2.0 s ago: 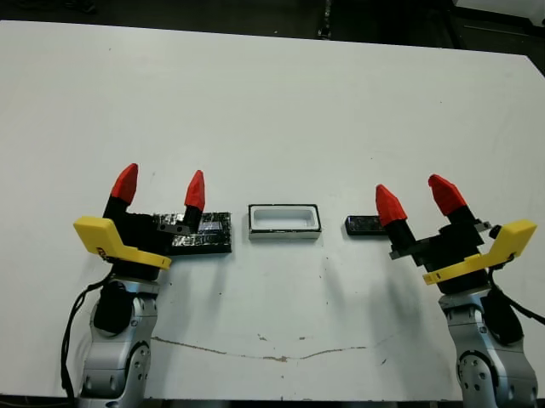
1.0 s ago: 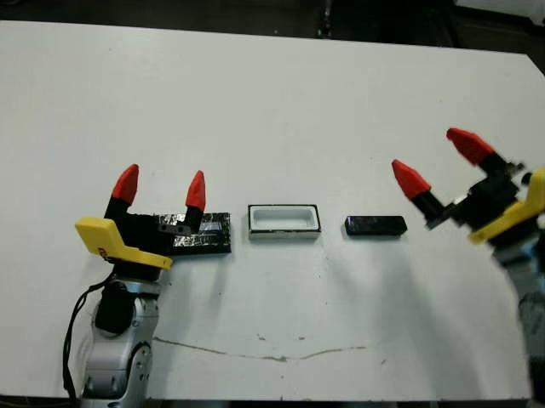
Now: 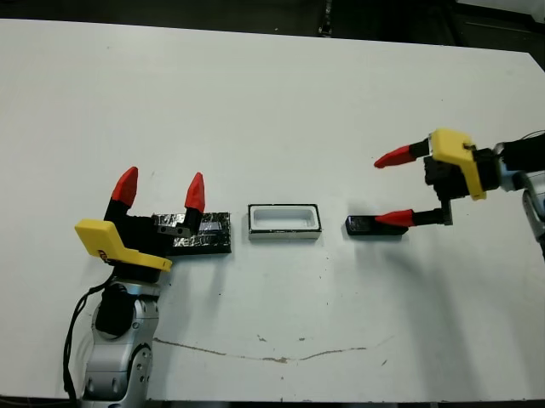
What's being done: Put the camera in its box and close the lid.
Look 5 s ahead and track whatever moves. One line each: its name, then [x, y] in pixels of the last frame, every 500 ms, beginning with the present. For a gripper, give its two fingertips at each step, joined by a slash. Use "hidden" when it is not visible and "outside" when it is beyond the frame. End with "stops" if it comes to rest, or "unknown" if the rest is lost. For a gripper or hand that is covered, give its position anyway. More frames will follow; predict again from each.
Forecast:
small black camera: [376, 225] [376, 225] [376, 225] [376, 225] [376, 224] [368, 198] [345, 168] [288, 186] [275, 191] [277, 197] [278, 203]
right gripper: [375, 219]/[374, 165] [370, 231]/[369, 183] [367, 244]/[364, 195] [363, 239]/[361, 206] [361, 233]/[360, 211] [351, 205]/[354, 185] [328, 174]/[333, 153] [273, 195]/[273, 173] [260, 202]/[259, 179] [263, 207]/[262, 184] [264, 213]/[262, 190]

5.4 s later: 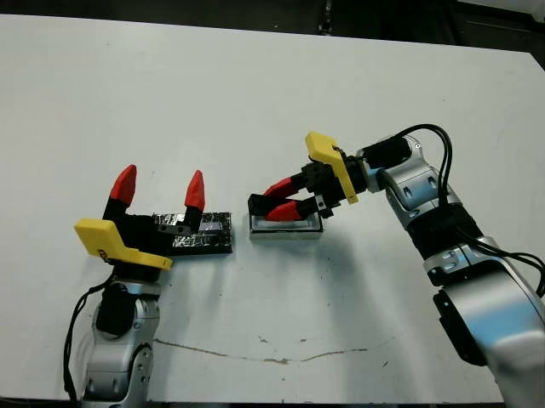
small black camera: [278, 207] [284, 214] stops
left gripper: [134, 166]/[198, 170] [134, 166]/[198, 170] [133, 166]/[198, 170] [134, 166]/[198, 170] [134, 166]/[198, 171] [133, 167]/[198, 172] [132, 156]/[196, 171] [141, 128]/[193, 177] [174, 145]/[185, 213] [199, 174]/[195, 240] [204, 187]/[194, 251]
right gripper: [265, 218]/[263, 196] [272, 224]/[271, 203] [273, 225]/[272, 205] [275, 225]/[273, 205] [278, 231]/[277, 197] [294, 217]/[298, 171] [344, 186]/[367, 145] [405, 190]/[426, 182] [419, 186]/[424, 184] stops

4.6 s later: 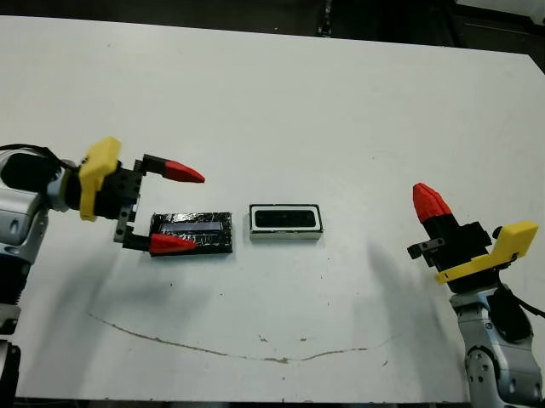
glossy black box lid: [190, 234] [190, 234] [190, 234] [190, 234] [190, 233] [193, 226] [200, 216] [220, 209] [238, 209] [255, 212] [269, 205]
left gripper: [204, 180]/[197, 246] [204, 189]/[194, 252] [198, 194]/[186, 255] [187, 199]/[176, 257] [177, 209]/[173, 259] [172, 209]/[176, 246] [178, 202]/[184, 237] [197, 195]/[203, 230] [216, 195]/[221, 230] [233, 200]/[238, 235] [245, 199]/[253, 235]

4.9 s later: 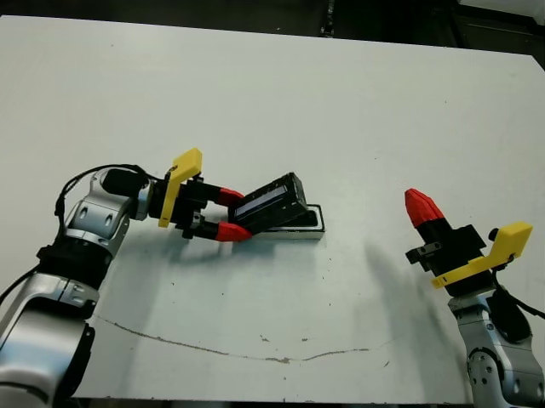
glossy black box lid: [268, 206] [270, 202] [272, 203] [275, 205] [275, 203] [273, 197] [277, 209] [279, 216] stops
left gripper: [244, 199]/[252, 235] [247, 200]/[257, 237] [249, 200]/[257, 237] [252, 199]/[258, 238] [258, 199]/[262, 238] [274, 196]/[278, 241] [289, 191]/[292, 249] [304, 181]/[308, 244] [320, 178]/[327, 238] [334, 191]/[346, 247] [337, 157]/[360, 213]
right gripper: [407, 191]/[413, 189] [406, 192]/[412, 190] [404, 193]/[409, 191] [402, 193]/[407, 192] [402, 194]/[407, 191] [401, 194]/[406, 192] [401, 194]/[406, 192] [400, 195]/[405, 192] [406, 194]/[411, 191] [420, 190]/[426, 188] [436, 186]/[442, 184]

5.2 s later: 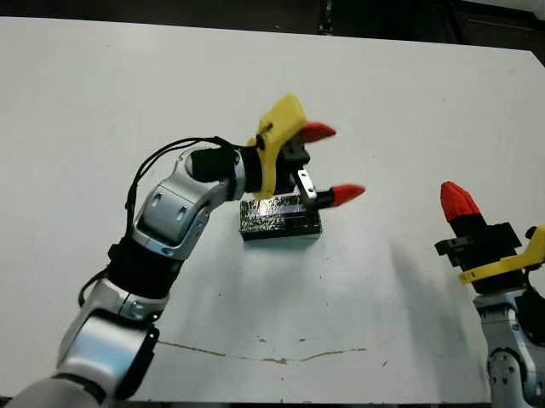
left gripper: [336, 132]/[365, 189] [270, 96]/[291, 165] [228, 148]/[226, 212] [237, 159]/[237, 220] [240, 167]/[242, 226] [244, 174]/[247, 233] [245, 179]/[248, 236] [249, 181]/[251, 238] [254, 187]/[255, 242] [253, 193]/[256, 240] [253, 199]/[257, 239]
right gripper: [443, 184]/[449, 182] [440, 184]/[446, 182] [428, 186]/[434, 184] [425, 190]/[430, 187] [424, 190]/[430, 188] stops

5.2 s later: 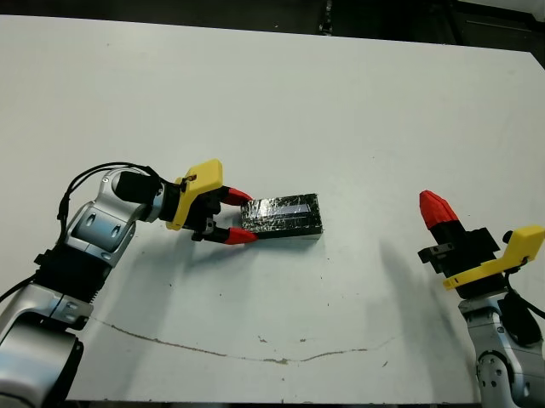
glossy black box lid: [282, 217] [282, 216] [285, 216] [289, 217] [293, 218] [293, 219] [291, 219] [286, 219] stops
left gripper: [253, 201]/[258, 238] [253, 201]/[258, 237] [256, 201]/[261, 237] [262, 200]/[265, 237] [266, 200]/[268, 238] [267, 201]/[268, 238] [271, 197]/[272, 243] [280, 190]/[282, 253] [281, 192]/[284, 258] [254, 188]/[257, 249] [227, 184]/[229, 240]

